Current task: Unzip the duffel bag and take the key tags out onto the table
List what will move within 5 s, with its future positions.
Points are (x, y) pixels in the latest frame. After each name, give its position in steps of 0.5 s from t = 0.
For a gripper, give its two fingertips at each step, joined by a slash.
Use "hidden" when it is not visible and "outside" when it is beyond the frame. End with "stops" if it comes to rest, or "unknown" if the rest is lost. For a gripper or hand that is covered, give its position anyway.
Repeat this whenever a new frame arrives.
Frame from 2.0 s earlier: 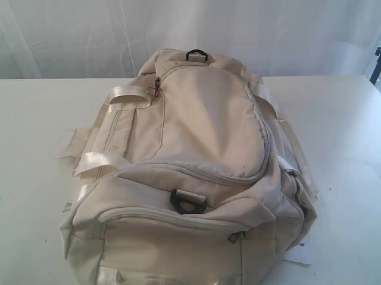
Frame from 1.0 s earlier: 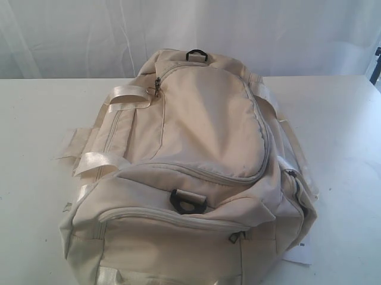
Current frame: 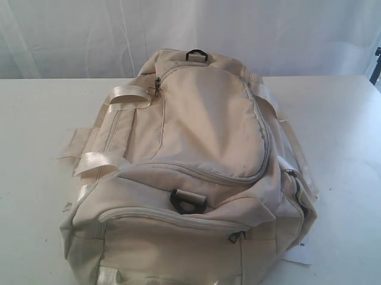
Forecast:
beige duffel bag: (189, 175) (189, 175) (189, 175) (186, 176) (169, 178) (153, 180) (143, 181) (141, 181) (141, 181) (140, 180) (138, 174)
robot's left gripper: outside (77, 170)/(78, 171) (136, 206)/(138, 220) (179, 201)/(186, 251) (107, 219)/(108, 225) (28, 192)/(30, 198) (43, 215)/(44, 220) (29, 169)/(61, 198) (1, 218)/(48, 215) (41, 196)/(48, 194) (18, 148)/(24, 147)
robot's right gripper: outside (350, 149)/(350, 149) (310, 158)/(310, 158) (309, 160)/(310, 160) (309, 160)/(309, 160) (310, 144)/(311, 144) (309, 131)/(313, 131) (227, 45)/(255, 43) (199, 68)/(221, 64) (213, 83)/(216, 83) (243, 80)/(246, 80)

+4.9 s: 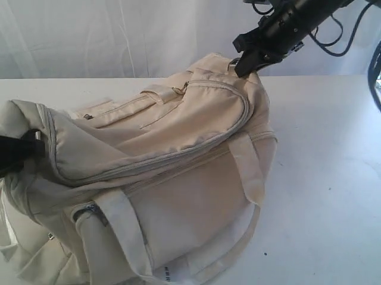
beige duffel bag: (136, 173) (146, 176) (157, 179) (168, 181) stops
robot's left gripper: (14, 158)/(20, 156) (64, 125)/(69, 125) (69, 134)/(79, 137) (39, 63)/(79, 73) (103, 75)/(133, 74) (175, 85)/(198, 83) (191, 91)/(212, 86) (204, 99)/(222, 88) (221, 101)/(223, 100) (211, 88)/(213, 87) (211, 89)/(213, 88)
robot's right gripper: (238, 74)/(241, 74) (282, 104)/(287, 104) (299, 125)/(304, 125) (295, 58)/(334, 53) (311, 49)/(353, 43) (271, 70)/(305, 66) (213, 87)/(238, 79) (223, 78)/(249, 67) (224, 76)/(250, 65) (214, 94)/(237, 83) (218, 97)/(239, 85)

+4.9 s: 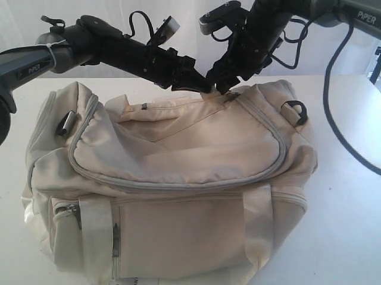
robot's left gripper: (211, 89)/(213, 88) (207, 87)/(209, 87) (206, 86)/(207, 85) (205, 85)/(207, 84) (204, 84)/(206, 83) (204, 84)/(205, 83) (204, 82)/(205, 82) (201, 73)/(202, 72) (200, 73)/(201, 72) (197, 74)/(198, 74) (195, 75)/(197, 75)
robot's right gripper: (218, 93)/(240, 81) (219, 100)/(234, 92) (225, 76)/(225, 76) (233, 62)/(234, 61) (244, 72)/(244, 72) (244, 73)/(244, 73) (196, 95)/(215, 81) (210, 99)/(222, 90) (215, 70)/(228, 60) (233, 84)/(248, 74) (269, 104)/(270, 104)

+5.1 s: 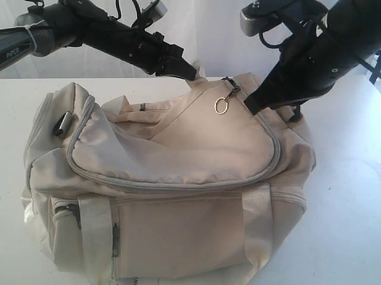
robot's right gripper: (268, 104)/(268, 104) (215, 119)/(229, 97) (214, 118)/(225, 94) (213, 107)/(222, 81) (219, 114)/(229, 89) (225, 120)/(229, 92) (218, 131)/(220, 107) (232, 119)/(233, 110) (246, 79)/(246, 79) (266, 98)/(266, 97) (291, 142)/(292, 141)

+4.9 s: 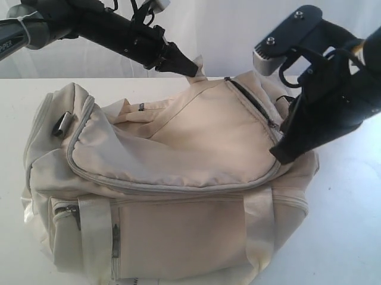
robot's left gripper: (197, 72)/(199, 72) (194, 76)/(196, 76) (193, 77)/(195, 77) (193, 77)/(194, 77) (170, 68)/(187, 66) (137, 73)/(151, 68) (192, 250)/(199, 258) (252, 210)/(286, 234) (258, 190)/(290, 216) (257, 202)/(284, 224) (271, 205)/(275, 208)
robot's right gripper: (287, 131)/(288, 130) (292, 178)/(292, 178) (256, 211)/(256, 210) (249, 220)/(249, 219) (247, 210)/(247, 209) (235, 223)/(260, 196) (287, 149)/(323, 124) (263, 147)/(288, 137) (250, 133)/(280, 124) (248, 133)/(277, 125) (244, 142)/(270, 135)

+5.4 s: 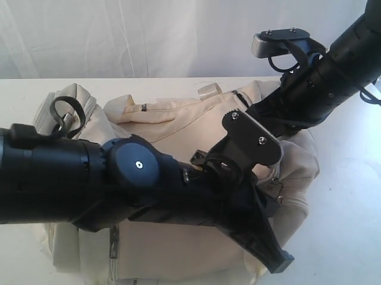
robot's left gripper: (277, 204)/(282, 207) (265, 211)/(269, 214) (226, 211)/(229, 214) (166, 194)/(169, 196) (117, 186)/(120, 188) (32, 187)/(35, 189) (4, 169)/(8, 170) (15, 139)/(18, 141) (22, 126)/(25, 127) (37, 120)/(41, 121) (69, 91)/(72, 92)
robot's right gripper: (258, 138)/(260, 137) (260, 136)/(261, 136) (260, 136)/(262, 135) (261, 135)/(263, 134) (263, 135)/(265, 134) (264, 137)/(265, 137) (264, 134)/(266, 133) (208, 104)/(231, 86) (93, 188)/(103, 163) (106, 194)/(107, 192) (107, 195)/(108, 193)

